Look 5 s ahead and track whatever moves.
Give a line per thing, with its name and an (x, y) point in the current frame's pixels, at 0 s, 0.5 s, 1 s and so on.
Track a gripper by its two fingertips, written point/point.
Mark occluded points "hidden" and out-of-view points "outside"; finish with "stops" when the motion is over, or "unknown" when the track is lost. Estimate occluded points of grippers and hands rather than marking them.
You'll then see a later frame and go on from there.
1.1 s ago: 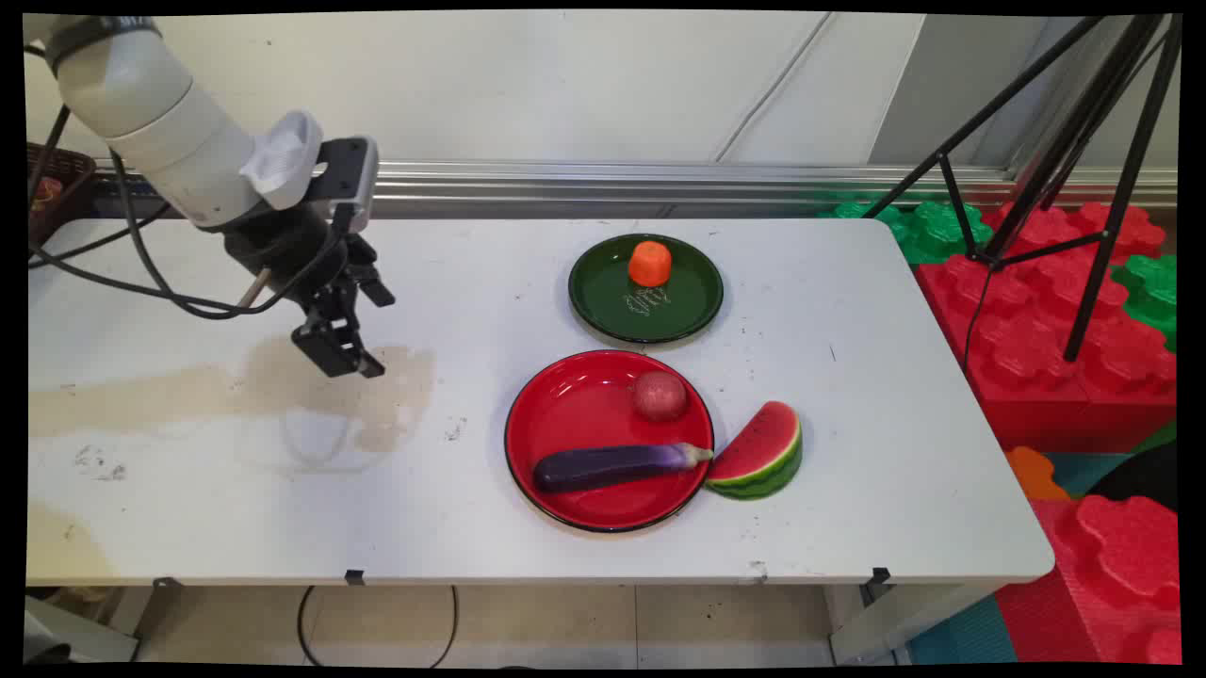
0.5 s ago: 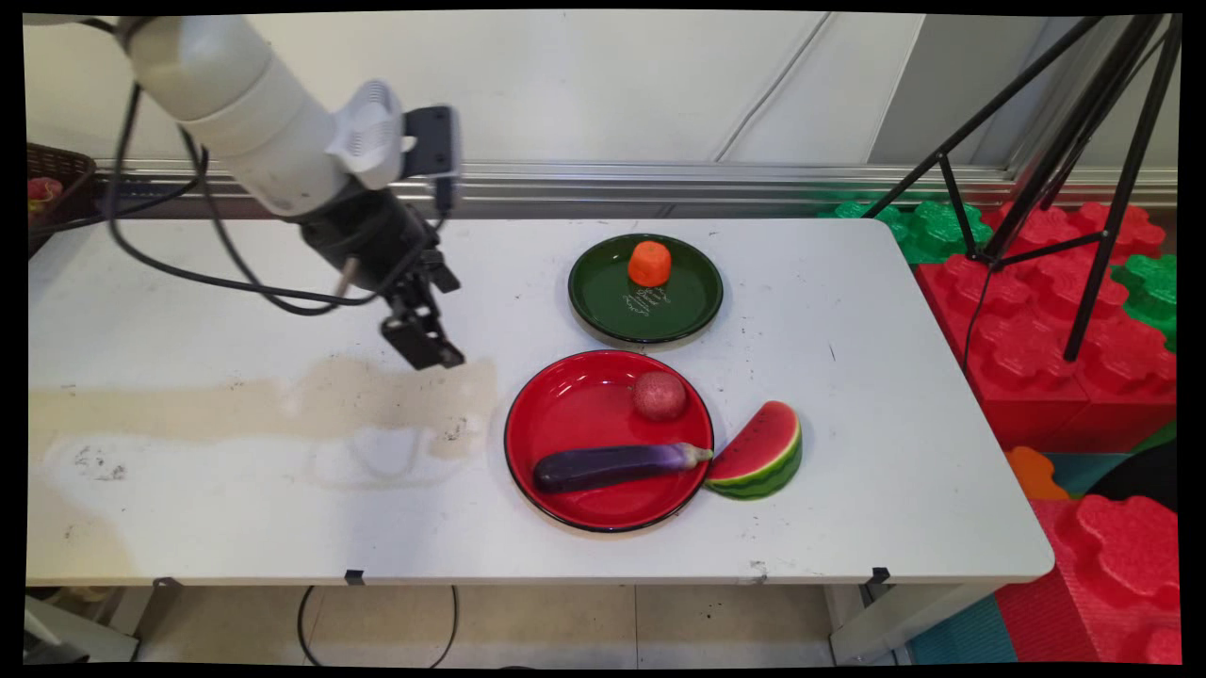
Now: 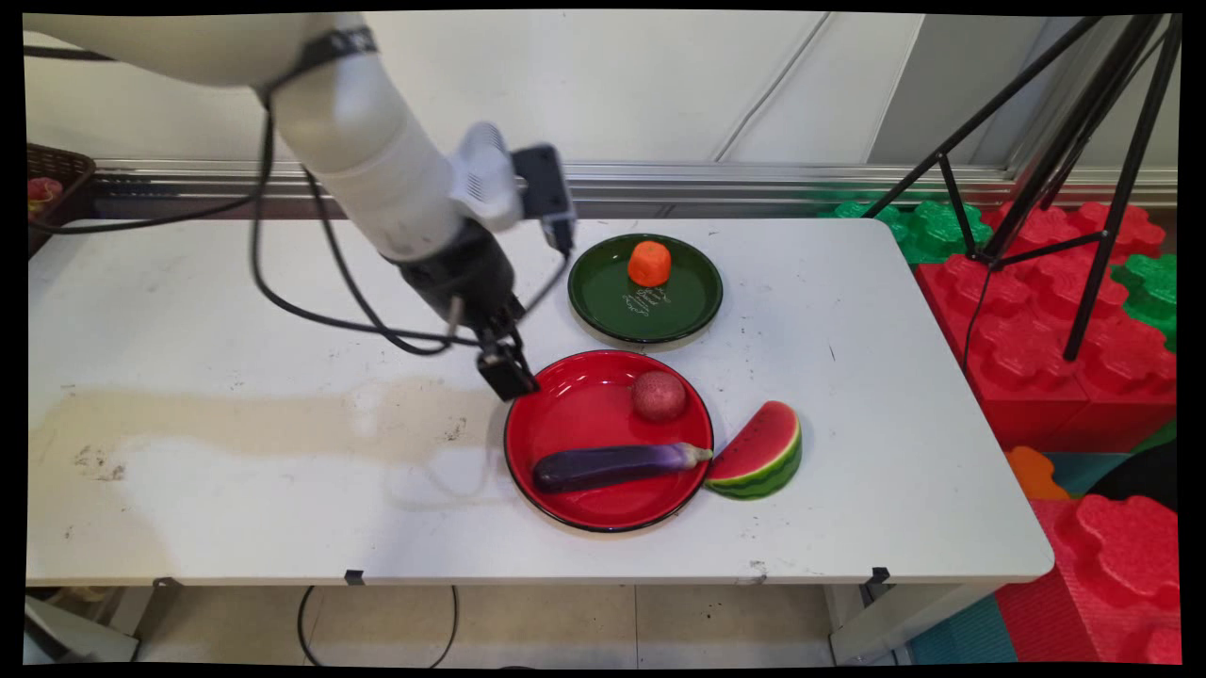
purple eggplant: (618, 465) (618, 465) (618, 465) (618, 464) (616, 458) (610, 418) (605, 350) (618, 314) (631, 277) (643, 245) (644, 272)
black robot gripper: (524, 394)/(516, 318) (568, 449)/(558, 378) (601, 490)/(592, 420) (612, 491)/(602, 429) (616, 480)/(609, 443) (605, 444)/(598, 404) (596, 373)/(590, 335) (608, 334)/(603, 300) (620, 295)/(617, 265) (631, 260)/(629, 233) (630, 284)/(629, 259)

